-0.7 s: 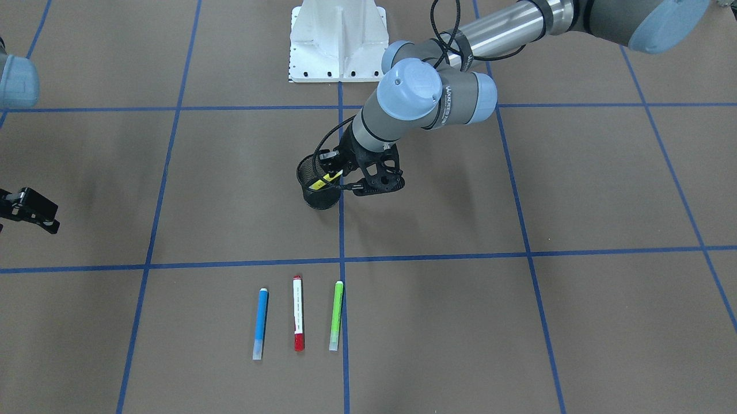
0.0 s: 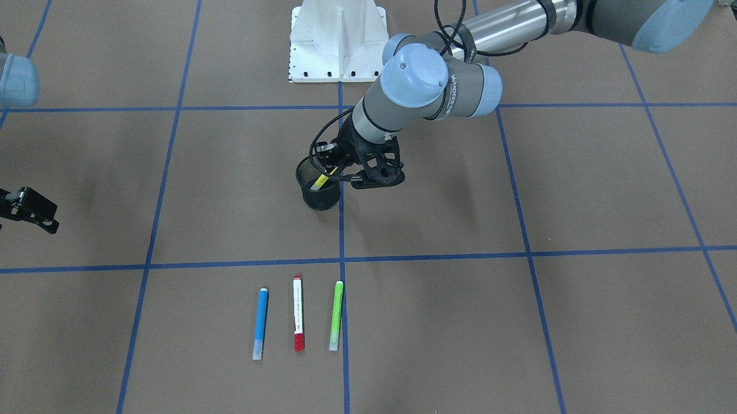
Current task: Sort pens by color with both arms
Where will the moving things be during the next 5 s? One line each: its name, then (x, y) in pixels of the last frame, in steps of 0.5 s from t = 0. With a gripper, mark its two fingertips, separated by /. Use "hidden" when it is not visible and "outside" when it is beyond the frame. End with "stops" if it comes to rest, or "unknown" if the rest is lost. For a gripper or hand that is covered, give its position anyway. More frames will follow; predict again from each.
yellow highlighter pen: (322, 181) (338, 184) (360, 207) (390, 268) (389, 309) stops
robot's left gripper: (336, 169)/(328, 169) (342, 156)/(333, 155) (379, 185)/(369, 185) (401, 240)/(392, 241) (394, 282)/(384, 285) (400, 296)/(392, 298) (401, 293)/(393, 294) (401, 288)/(385, 291) (398, 276)/(362, 278) (491, 258)/(451, 258) (635, 230)/(593, 221)
robot's right gripper: (54, 230)/(0, 232) (53, 230)/outside (51, 231)/outside (48, 233)/outside (48, 233)/outside (48, 233)/outside (48, 233)/outside (48, 234)/outside (50, 234)/outside (24, 234)/outside outside

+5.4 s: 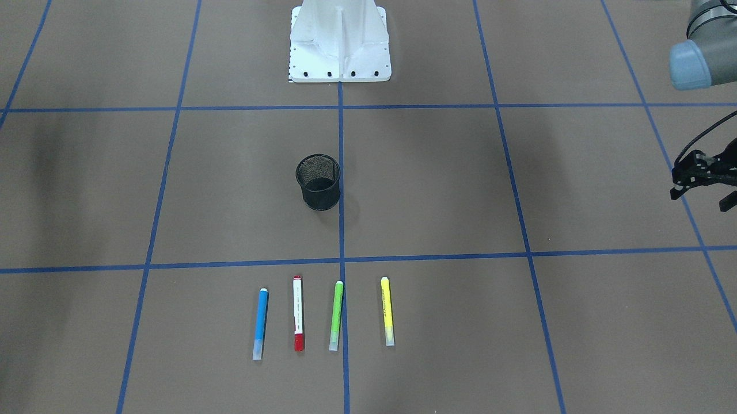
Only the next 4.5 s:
robot's left gripper: (715, 209)/(672, 198) outside/(693, 186) outside/(700, 183) outside/(714, 184) outside/(722, 185) outside/(723, 184) outside/(726, 184) stops

